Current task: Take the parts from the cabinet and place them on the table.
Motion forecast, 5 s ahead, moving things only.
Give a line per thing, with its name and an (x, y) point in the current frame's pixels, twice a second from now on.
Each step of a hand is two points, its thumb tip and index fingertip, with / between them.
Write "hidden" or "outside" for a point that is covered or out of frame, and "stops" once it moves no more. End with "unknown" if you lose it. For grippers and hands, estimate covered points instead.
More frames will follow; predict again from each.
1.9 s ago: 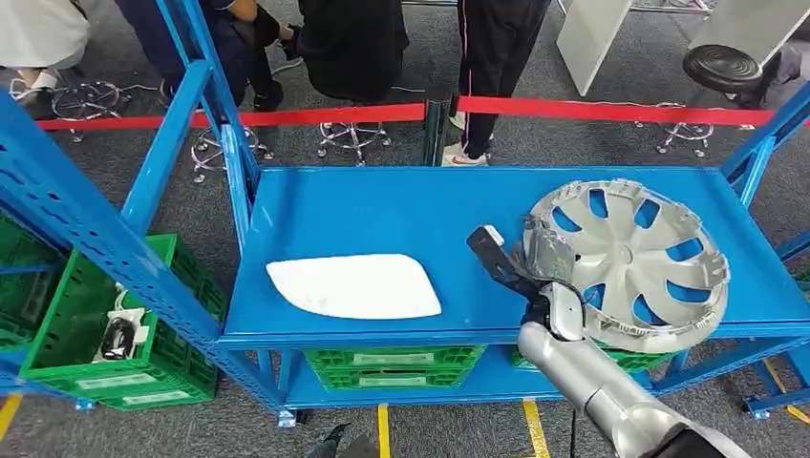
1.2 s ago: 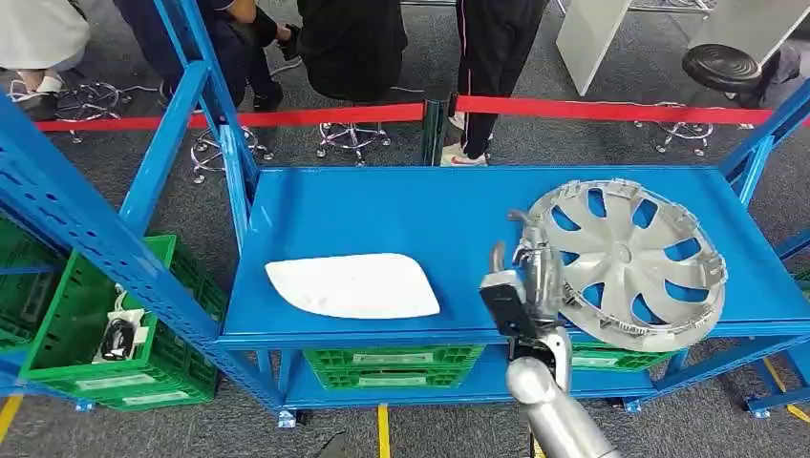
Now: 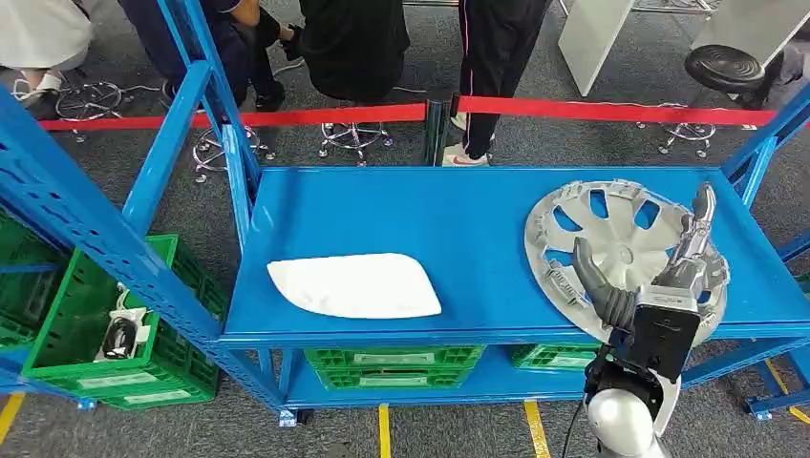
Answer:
right robot hand: (581, 240)/(705, 187) (585, 237)/(694, 181) (558, 221)/(616, 153) (553, 238)/(602, 176) (525, 251)/(551, 196) (519, 263)/(529, 209) (519, 268)/(530, 215) (529, 268)/(549, 219) (529, 268)/(547, 221) (528, 264)/(547, 217) (535, 260)/(566, 205)

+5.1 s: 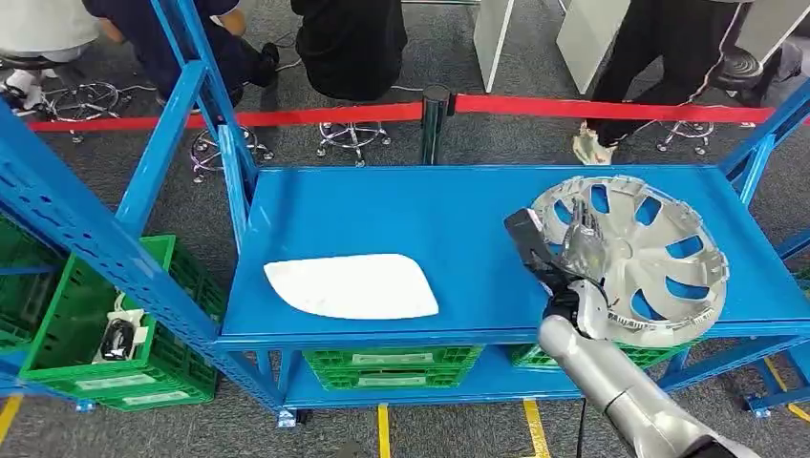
silver plastic hubcap: (625, 261) (625, 261) (625, 261) (624, 259) (623, 257) (628, 251) (636, 251) (633, 206) (646, 123) (657, 111) (631, 138)
right robot hand: (538, 259)/(576, 200) (537, 258)/(596, 206) (538, 257)/(599, 215) (530, 265)/(581, 221) (525, 275)/(564, 226) (544, 272)/(573, 231) (563, 268)/(589, 234) (579, 212)/(609, 184) (619, 148)/(654, 127) (638, 174)/(673, 158) (616, 216)/(646, 202)
left robot hand: outside outside outside outside outside outside outside (376, 456)/(354, 425) (380, 441)/(357, 406) (386, 438)/(362, 389) (388, 440)/(361, 382)

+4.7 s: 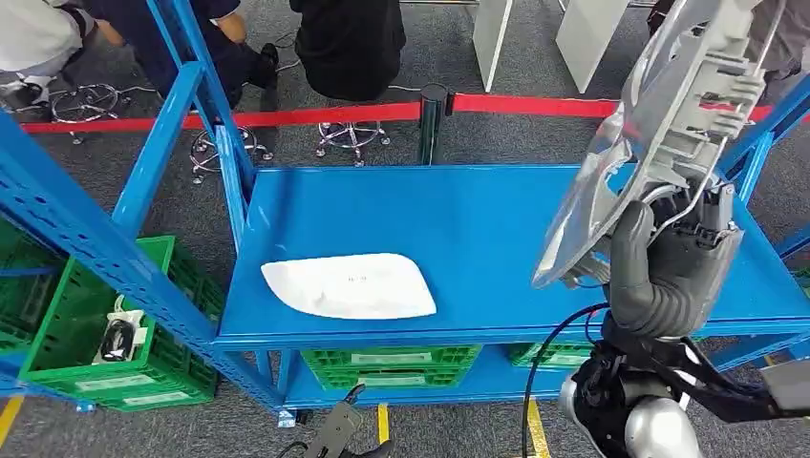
silver plastic hubcap: (656, 126) (615, 146) (577, 166) (567, 178) (620, 151) (628, 155) (626, 166) (617, 165) (635, 148) (642, 140) (628, 141)
right robot hand: (637, 204)/(671, 190) (602, 225)/(630, 211) (570, 243)/(593, 229) (562, 243)/(587, 231) (615, 215)/(642, 207) (630, 204)/(657, 197) (637, 196)/(662, 191) (624, 184)/(651, 180) (641, 173)/(667, 169) (648, 173)/(673, 168) (629, 178)/(656, 172)
left robot hand: (389, 443)/(363, 386) (387, 438)/(359, 380) (384, 433)/(353, 375) (369, 429)/(335, 375) (343, 431)/(303, 385) outside outside outside outside outside outside

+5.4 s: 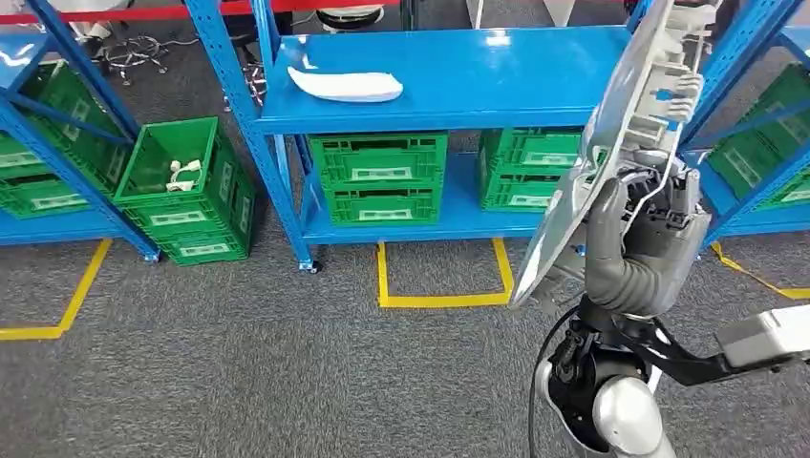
silver plastic hubcap: (616, 142) (602, 148) (583, 162) (554, 186) (548, 200) (542, 214) (530, 218) (521, 208) (512, 209) (496, 213) (505, 208)
right robot hand: (614, 182)/(642, 176) (606, 182)/(632, 176) (589, 190)/(613, 183) (556, 204)/(579, 197) (547, 218)/(570, 210) (538, 231)/(561, 223) (525, 234)/(547, 225) (517, 228)/(539, 220) (509, 235)/(532, 225) (493, 240)/(517, 229) (505, 241)/(527, 229)

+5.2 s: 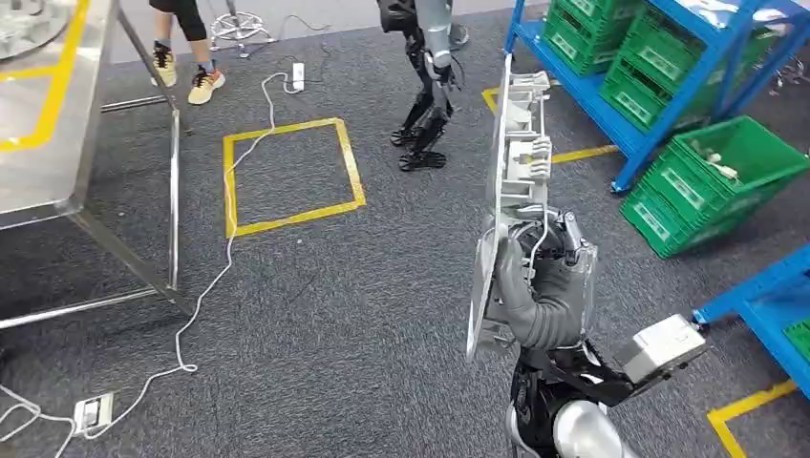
silver plastic hubcap: (509, 206) (508, 199) (508, 193) (505, 186) (492, 182) (498, 188) (483, 188) (490, 189) (482, 187) (480, 194) (421, 205)
right robot hand: (510, 242)/(532, 229) (509, 239)/(532, 226) (508, 237)/(532, 223) (505, 235)/(529, 219) (492, 232)/(514, 216) (499, 237)/(520, 219) (485, 235)/(508, 216) (491, 239)/(513, 220) (482, 237)/(505, 218) (480, 241)/(503, 222) (397, 254)/(420, 231)

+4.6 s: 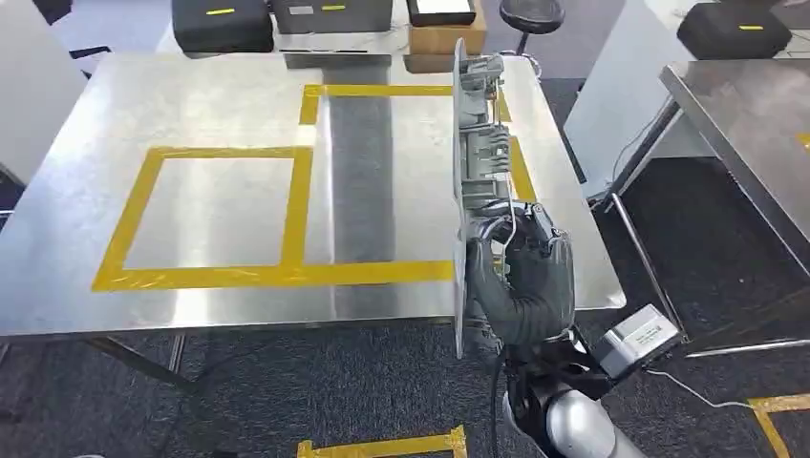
silver plastic hubcap: (480, 196) (406, 207) (355, 233) (345, 250) (361, 237) (410, 179) (428, 161) (423, 170) (419, 178) (424, 179) (427, 179)
right robot hand: (480, 242)/(504, 223) (377, 257)/(399, 233) (307, 284)/(325, 265) (303, 314)/(311, 294) (332, 296)/(337, 275) (399, 217)/(410, 188) (427, 176)/(442, 130) (427, 162)/(445, 92) (427, 148)/(449, 53) (508, 190)/(509, 105) (582, 237)/(561, 159)

